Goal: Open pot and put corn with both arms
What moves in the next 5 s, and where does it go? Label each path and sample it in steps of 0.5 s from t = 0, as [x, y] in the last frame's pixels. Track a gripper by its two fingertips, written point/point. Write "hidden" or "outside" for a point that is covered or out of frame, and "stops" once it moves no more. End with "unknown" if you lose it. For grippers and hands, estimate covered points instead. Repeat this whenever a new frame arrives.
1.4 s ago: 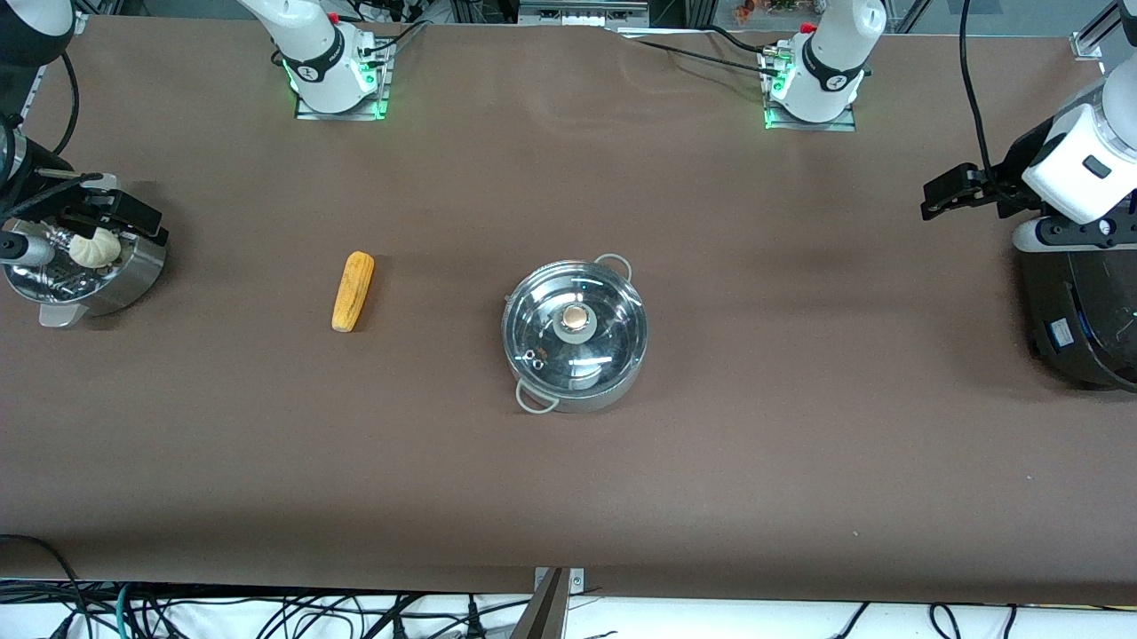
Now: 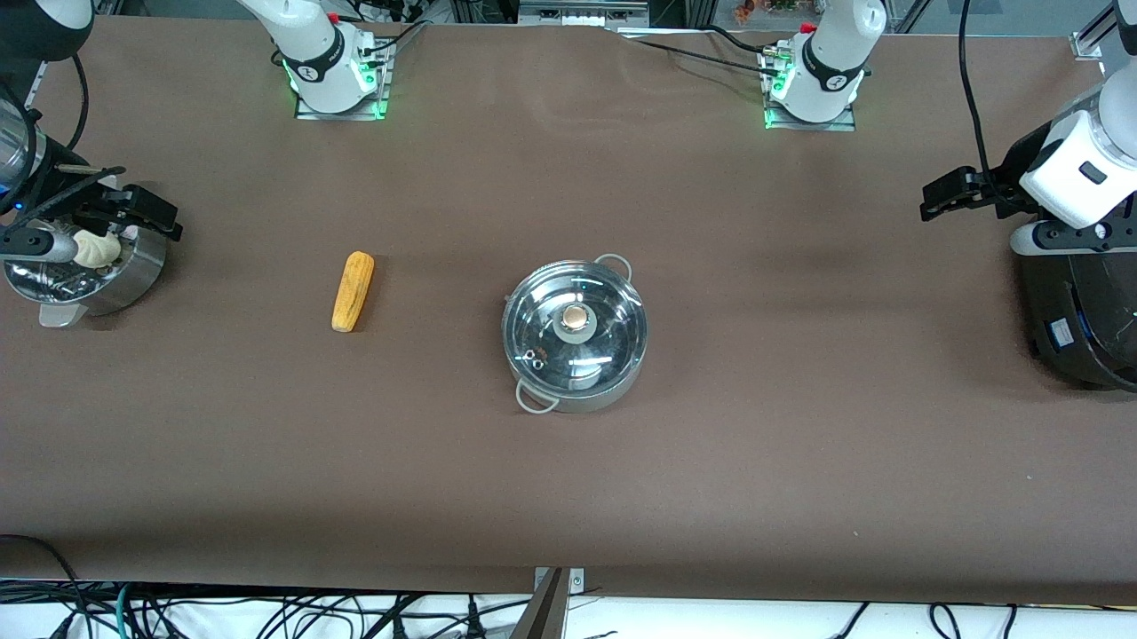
yellow corn cob: [353, 291] [353, 291] [353, 291] [353, 291] [353, 291] [352, 292] [347, 296] [341, 305] [363, 309] [460, 310] [543, 333]
glass pot lid with knob: [574, 327] [574, 327] [574, 327] [574, 327] [574, 327] [574, 327] [574, 327] [574, 327] [589, 329] [744, 320] [816, 325]
robot's left gripper: [925, 213]/[995, 211] [923, 214]/[993, 212] [827, 242]/[893, 236] [631, 282]/[689, 273] [552, 312]/[606, 300] [554, 322]/[603, 310] [551, 321]/[597, 310] [559, 322]/[586, 315] [566, 323]/[594, 316] [719, 314]/[753, 311] [822, 316]/[850, 319]
robot's right gripper: [109, 231]/[176, 235] [126, 235]/[192, 238] [219, 250]/[276, 258] [288, 273]/[332, 290] [331, 276]/[372, 294] [349, 278]/[369, 285] [342, 282]/[361, 289] [337, 287]/[358, 295] [354, 293]/[377, 299] [441, 283]/[456, 286] [546, 318]/[559, 319]

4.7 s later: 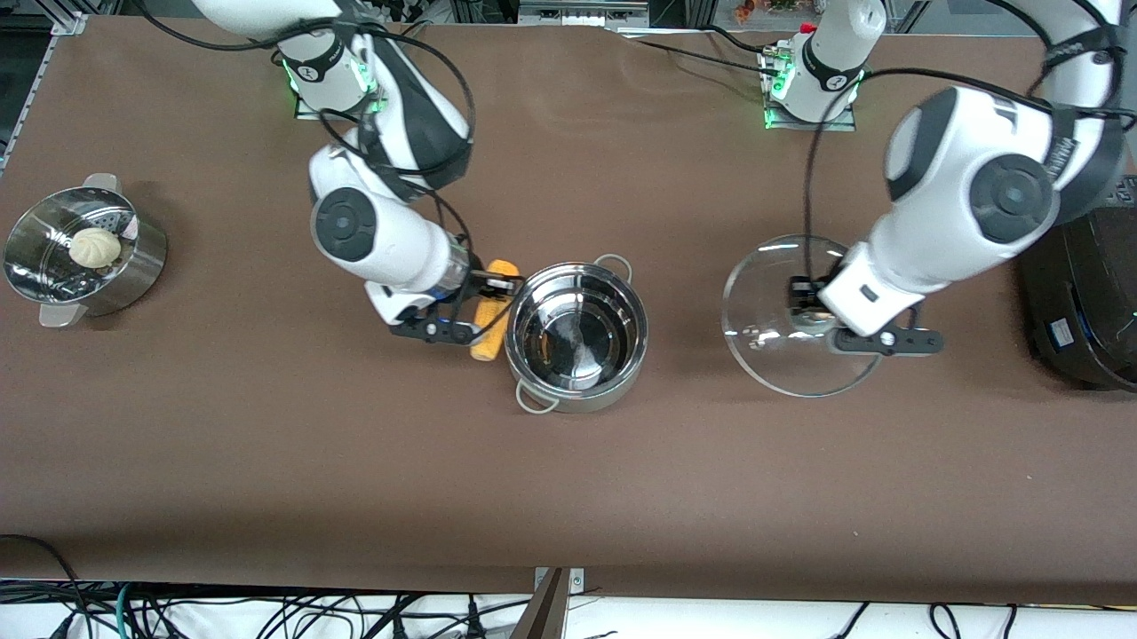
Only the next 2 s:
yellow corn cob: [494, 311] [562, 341] [576, 347] [597, 339] [597, 339]
robot's left gripper: [786, 309]/[819, 309] [808, 317]/[835, 321] [795, 301]/[821, 306] [815, 286]/[865, 294] [926, 233]/[999, 242]
robot's right gripper: [484, 293]/[498, 294] [559, 319]/[572, 321] [551, 315]/[588, 322] [435, 314]/[489, 321] [213, 315]/[277, 311]

